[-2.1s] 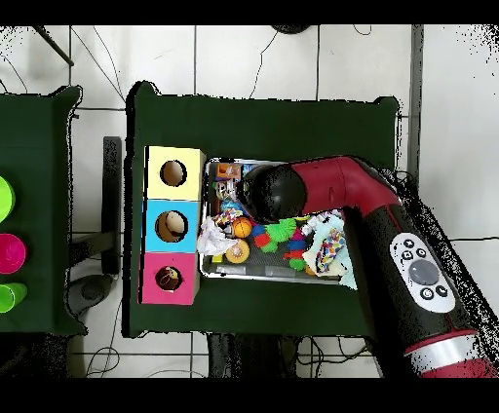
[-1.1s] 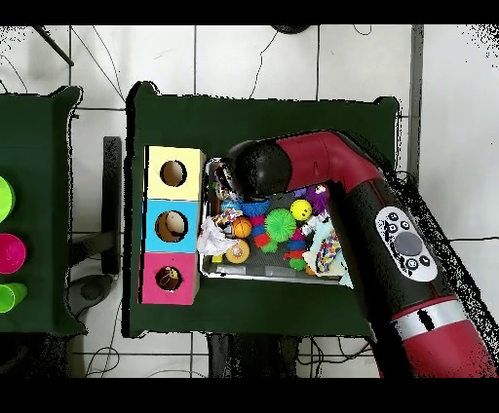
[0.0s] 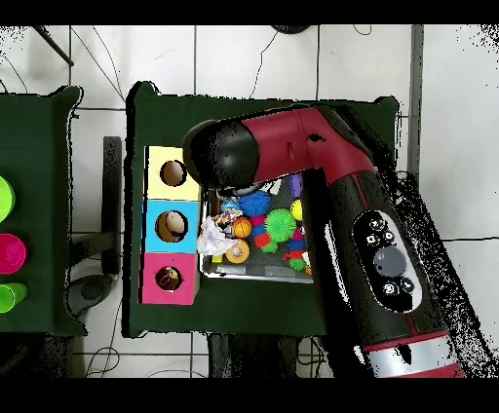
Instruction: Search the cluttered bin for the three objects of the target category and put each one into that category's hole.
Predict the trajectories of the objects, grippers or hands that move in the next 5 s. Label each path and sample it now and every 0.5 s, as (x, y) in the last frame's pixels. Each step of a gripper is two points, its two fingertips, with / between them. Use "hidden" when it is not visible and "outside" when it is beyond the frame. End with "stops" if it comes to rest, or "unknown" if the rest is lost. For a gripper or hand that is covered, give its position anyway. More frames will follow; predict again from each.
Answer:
gripper: (238, 161)/(238, 161) (237, 165)/(237, 165) (249, 167)/(249, 167) (255, 171)/(255, 171) (249, 165)/(249, 165) (240, 149)/(240, 149) (232, 149)/(232, 149) (220, 152)/(220, 152) (215, 164)/(215, 164) (241, 170)/(241, 170) (242, 194)/(242, 194)

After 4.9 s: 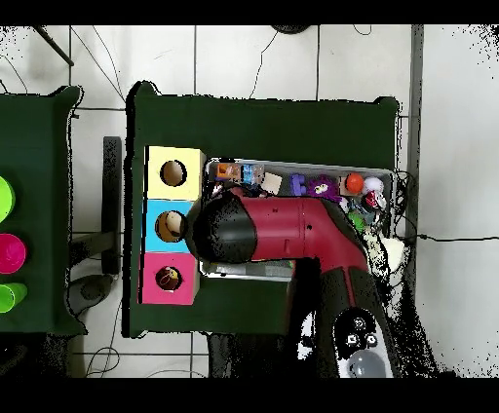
gripper: (245, 187)/(245, 187) (239, 226)/(239, 226) (236, 257)/(236, 257) (217, 271)/(217, 271) (191, 286)/(191, 286) (199, 288)/(199, 288) (211, 283)/(211, 283) (211, 283)/(211, 283) (208, 283)/(208, 283) (200, 288)/(200, 288) (195, 283)/(195, 283)

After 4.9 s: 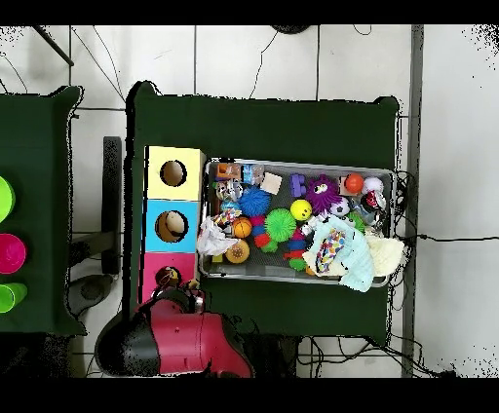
small brown and tan plush toy: (188, 285) (184, 281) (181, 280) (178, 278) (174, 275) (171, 273) (169, 268) (166, 261) (165, 255) (169, 255) (175, 260)
gripper: (197, 285)/(197, 285) (194, 280)/(194, 280) (192, 281)/(192, 281) (188, 279)/(188, 279) (183, 274)/(183, 274) (179, 273)/(179, 273) (177, 269)/(177, 269) (174, 261)/(174, 261) (173, 252)/(173, 252) (177, 251)/(177, 251) (184, 257)/(184, 257)

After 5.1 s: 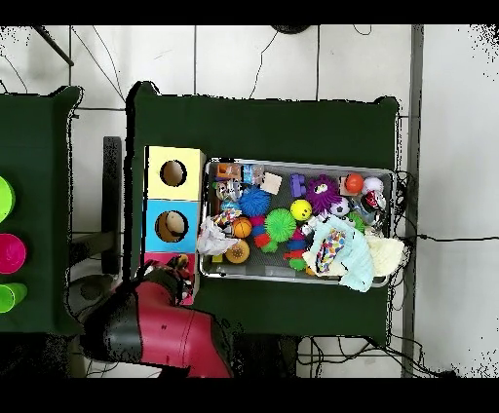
small brown and tan plush toy: (178, 262) (179, 264) (179, 264) (179, 264) (179, 267) (175, 270) (169, 274) (170, 273) (187, 267) (192, 269) (191, 269)
gripper: (187, 261)/(187, 261) (188, 263)/(188, 263) (188, 263)/(188, 263) (188, 263)/(188, 263) (188, 265)/(188, 265) (183, 269)/(183, 269) (169, 273)/(169, 273) (171, 272)/(171, 272) (199, 265)/(199, 265) stops

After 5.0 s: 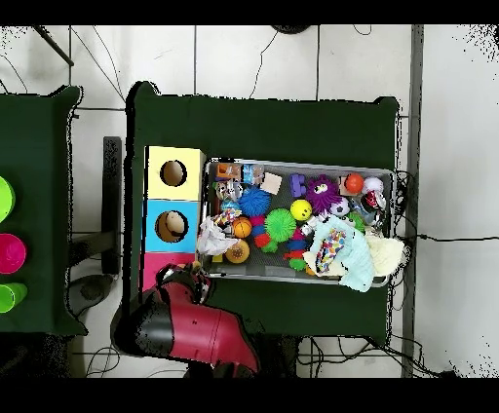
small brown and tan plush toy: (192, 269) (186, 270) (179, 272) (172, 274) (172, 276) stops
gripper: (199, 268)/(199, 268) (194, 269)/(194, 269) (188, 272)/(188, 272) (180, 275)/(180, 275) (180, 278)/(180, 278) (179, 278)/(182, 279) (173, 276)/(188, 281) (173, 276)/(188, 281) (174, 276)/(190, 281) (172, 272)/(188, 277) (171, 268)/(187, 273)

